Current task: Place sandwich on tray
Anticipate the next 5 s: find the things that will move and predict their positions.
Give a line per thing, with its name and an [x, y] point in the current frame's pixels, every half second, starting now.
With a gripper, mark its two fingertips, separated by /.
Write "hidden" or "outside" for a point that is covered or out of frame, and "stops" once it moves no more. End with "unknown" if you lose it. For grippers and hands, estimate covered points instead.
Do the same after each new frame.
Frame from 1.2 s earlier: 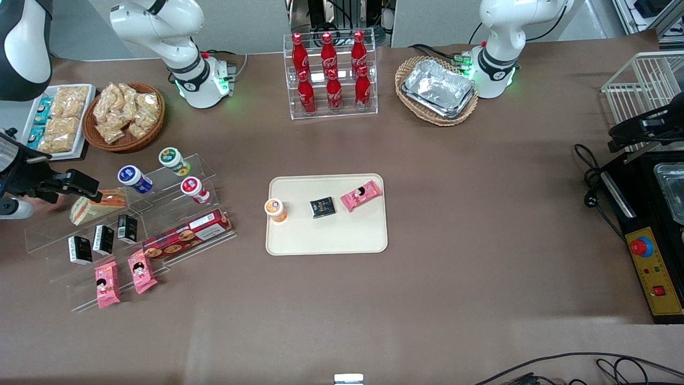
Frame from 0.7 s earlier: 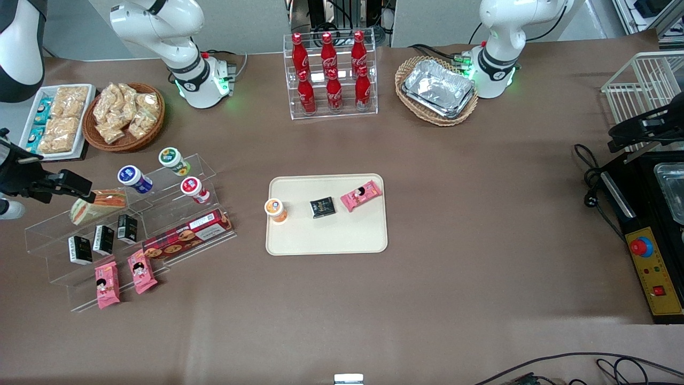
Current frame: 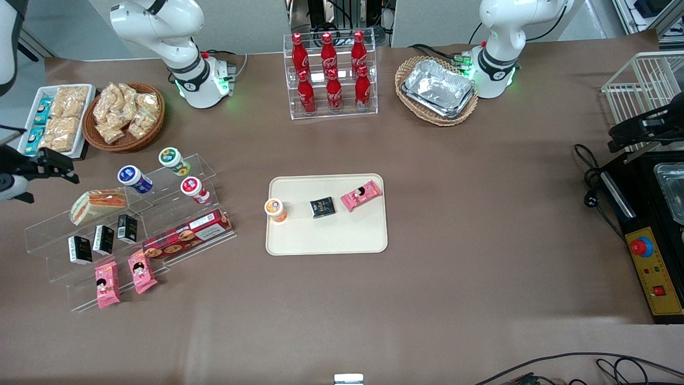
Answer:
wrapped sandwich: [97, 205] [97, 205] [97, 205] [97, 205] [97, 205] [97, 205] [97, 205] [97, 205] [97, 205] [93, 207] [81, 208]
robot gripper: [79, 181]/[73, 170] [62, 170]/[40, 191] [62, 174]/[45, 213] [67, 180]/[63, 219] [72, 183]/[71, 220] [80, 187]/[79, 223] [88, 190]/[87, 224] [96, 191]/[96, 221] [102, 192]/[102, 215] [94, 196]/[95, 213] [77, 196]/[76, 211]

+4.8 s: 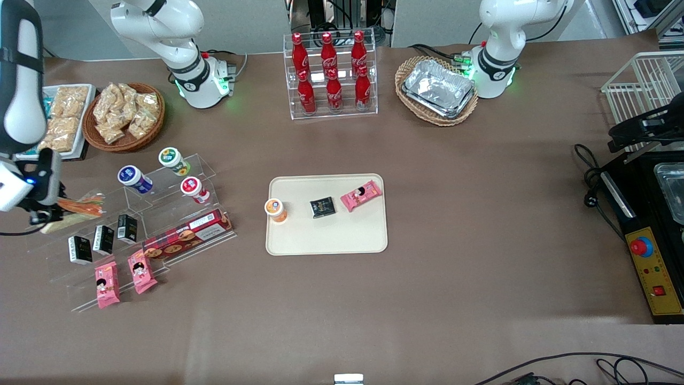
wrapped sandwich: [73, 211] [93, 203] [113, 196] [190, 187] [274, 200] [304, 214] [318, 218] [324, 229] stops
robot gripper: [69, 199]/[69, 214] [88, 191]/[85, 208] [107, 183]/[101, 201] [186, 178]/[179, 196] [281, 191]/[271, 206] [315, 208]/[305, 219] [333, 212]/[328, 224] [337, 224]/[333, 236] [337, 224]/[333, 238] [337, 223]/[333, 238] [327, 211]/[322, 227]

